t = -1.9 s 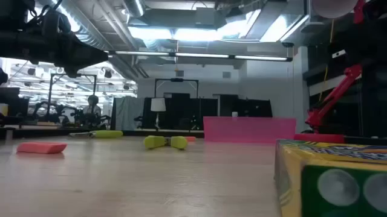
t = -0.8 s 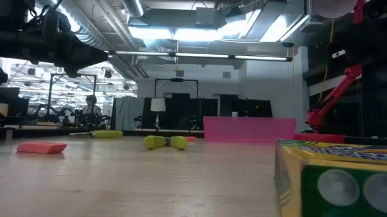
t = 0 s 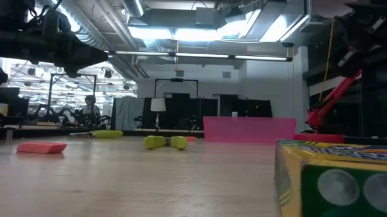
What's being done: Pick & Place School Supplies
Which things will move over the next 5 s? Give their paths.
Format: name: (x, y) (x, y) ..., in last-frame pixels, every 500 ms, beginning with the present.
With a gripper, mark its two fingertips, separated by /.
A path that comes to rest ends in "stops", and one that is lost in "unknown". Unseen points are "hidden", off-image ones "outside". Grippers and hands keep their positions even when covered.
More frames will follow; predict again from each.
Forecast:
robot's left gripper: (109, 59)/(108, 57) (109, 59)/(108, 57) (109, 46)/(108, 42) (100, 9)/(97, 3) (102, 10)/(99, 3) outside outside outside outside (65, 7)/outside (26, 22)/(20, 13)
robot's right gripper: outside/(340, 6) (316, 16)/(314, 27) (309, 18)/(307, 27) outside/(307, 8) outside outside outside outside outside outside outside/(356, 27)

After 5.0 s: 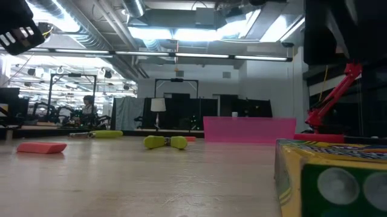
yellow and green crayon box: (342, 179) (342, 179) (342, 179) (342, 179) (342, 179) (342, 179) (342, 179) (340, 178) (336, 177) (332, 176) (320, 172)
robot's left gripper: (26, 22)/(20, 13) (28, 6)/outside (30, 5)/outside (29, 8)/outside (26, 17)/(21, 8) (27, 18)/(22, 8) (28, 17)/(23, 7) (32, 17)/(28, 8) (35, 14)/(31, 5) (35, 9)/outside (35, 9)/outside
robot's right gripper: outside/(356, 27) outside/(310, 18) outside outside (360, 64)/(360, 64) (355, 82)/(355, 82) (358, 109)/(358, 109) (346, 124)/(346, 124) (322, 131)/(322, 131) (298, 134)/(298, 134) (277, 133)/(277, 133)

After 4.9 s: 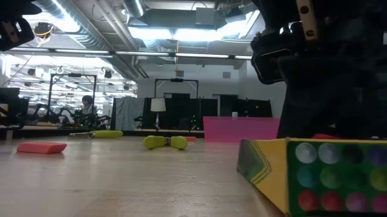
yellow and green crayon box: (325, 174) (299, 166) (254, 157) (231, 152) (217, 147) (230, 145) (230, 147) (230, 147) (224, 147) (211, 149) (202, 149)
robot's left gripper: (35, 9)/outside (35, 8)/outside (36, 6)/outside (30, 3)/outside (23, 6)/outside (27, 4)/outside (32, 5)/outside outside outside outside (17, 61)/(17, 49)
robot's right gripper: (282, 134)/(282, 134) (258, 131)/(258, 131) (242, 129)/(242, 129) (231, 131)/(231, 131) (227, 136)/(227, 136) (226, 130)/(226, 130) (212, 103)/(212, 103) (230, 118)/(230, 118) (234, 132)/(234, 132) (244, 142)/(244, 142) (242, 130)/(242, 130)

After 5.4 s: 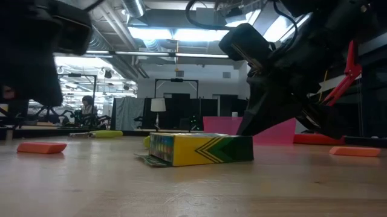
yellow and green crayon box: (200, 149) (200, 149) (199, 149) (207, 144) (222, 131) (236, 115) (250, 134) (260, 149) stops
robot's left gripper: (57, 106)/(57, 106) (107, 132)/(107, 132) (139, 134)/(139, 134) (156, 148)/(156, 148) (204, 95)/(204, 95) (218, 89)/(218, 89) (220, 92)/(220, 92) (212, 103)/(212, 103) (195, 120)/(195, 120) (192, 149)/(192, 149) (201, 143)/(202, 143)
robot's right gripper: (241, 128)/(241, 128) (239, 127)/(239, 127) (237, 126)/(238, 126) (248, 127)/(248, 127) (248, 125)/(248, 125) (248, 125)/(248, 125) (248, 106)/(248, 106) (269, 96)/(269, 96) (325, 127)/(325, 127) (323, 128)/(323, 128) (317, 139)/(317, 139)

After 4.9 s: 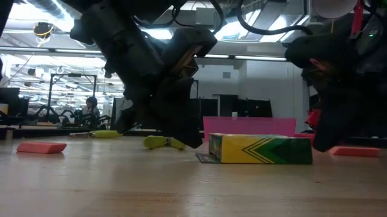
yellow and green crayon box: (260, 149) (260, 149) (259, 149) (258, 148) (256, 146) (253, 144) (250, 142) (236, 122) (243, 106) (255, 127) (254, 140)
robot's left gripper: (198, 145)/(198, 145) (206, 141)/(206, 141) (206, 140)/(207, 140) (207, 141)/(207, 141) (213, 135)/(213, 135) (214, 134)/(214, 134) (212, 135)/(212, 135) (217, 108)/(217, 108) (219, 101)/(219, 101) (237, 75)/(237, 75) (214, 100)/(214, 100)
robot's right gripper: (320, 140)/(320, 140) (298, 134)/(298, 134) (294, 133)/(295, 133) (288, 128)/(288, 128) (285, 126)/(285, 126) (281, 124)/(281, 124) (271, 119)/(271, 119) (267, 111)/(267, 111) (261, 90)/(261, 90) (245, 74)/(245, 74) (260, 84)/(261, 85)

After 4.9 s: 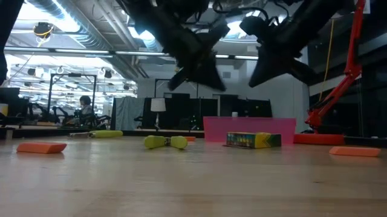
yellow and green crayon box: (254, 140) (254, 140) (254, 140) (254, 140) (261, 142) (265, 143) (265, 143) (265, 143) (268, 141) (275, 135) (282, 129)
robot's left gripper: (223, 92)/(223, 92) (206, 101)/(206, 101) (188, 92)/(188, 92) (180, 83)/(180, 83) (169, 76)/(169, 76) (166, 73)/(166, 73) stops
robot's right gripper: (252, 81)/(252, 81) (284, 104)/(287, 105) (270, 112)/(275, 115) (256, 125)/(256, 125) (275, 131)/(275, 131) (280, 117)/(280, 117) (287, 126)/(287, 126) (294, 126)/(294, 126) (287, 131)/(287, 131) (297, 138)/(297, 138) (315, 142)/(315, 142)

